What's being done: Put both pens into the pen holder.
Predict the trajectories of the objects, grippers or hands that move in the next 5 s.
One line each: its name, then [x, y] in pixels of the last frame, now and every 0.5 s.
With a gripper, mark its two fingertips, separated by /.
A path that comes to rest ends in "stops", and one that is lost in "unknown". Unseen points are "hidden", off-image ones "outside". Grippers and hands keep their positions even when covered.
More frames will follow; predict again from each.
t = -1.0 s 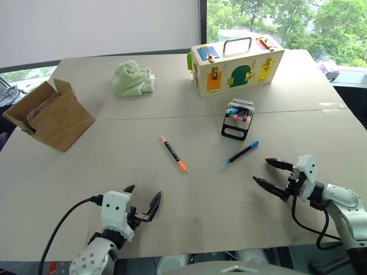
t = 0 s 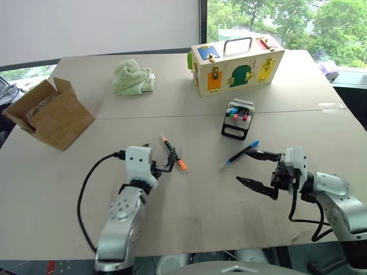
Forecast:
black pen with orange ends: [174, 154] [175, 153] [176, 153] [190, 149] [199, 146] [211, 136] [222, 129] [233, 122] [237, 119] stops
left gripper: [149, 144]/[174, 147] [162, 143]/[180, 145] [173, 145]/[180, 147] [191, 141]/[197, 145] [196, 141]/[209, 148] [197, 140]/[212, 148] [192, 135]/[208, 146] [188, 131]/[204, 143] [189, 134]/[205, 147] [220, 149]/[232, 163] [232, 154]/[236, 160]
right gripper: [236, 177]/[245, 152] [223, 165]/[233, 143] [211, 155]/[223, 139] [197, 142]/[208, 133] [195, 137]/[202, 133] [201, 124]/[206, 120] [208, 114]/[217, 104] [215, 104]/[228, 88] [220, 96]/[242, 74] [241, 151]/[254, 132] [252, 173]/[265, 155]

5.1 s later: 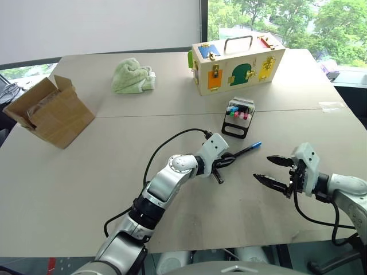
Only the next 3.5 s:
black pen with blue cap: [241, 152] [247, 140] [252, 131] [254, 131] [255, 130] [258, 115] [248, 82] [239, 101]
left gripper: [233, 155]/[236, 158] [237, 148]/[239, 152] [240, 144]/[243, 147] [242, 145]/[245, 148] [243, 145]/[247, 149] [215, 142]/[229, 151] [189, 132]/[204, 141] [188, 133]/[204, 142]
right gripper: [253, 175]/[267, 158] [255, 149]/[261, 139] [255, 131]/[256, 127] [252, 130]/[252, 126] [248, 130]/[247, 126] [251, 110]/[254, 107] [239, 78]/[246, 72] [229, 92]/[235, 86]

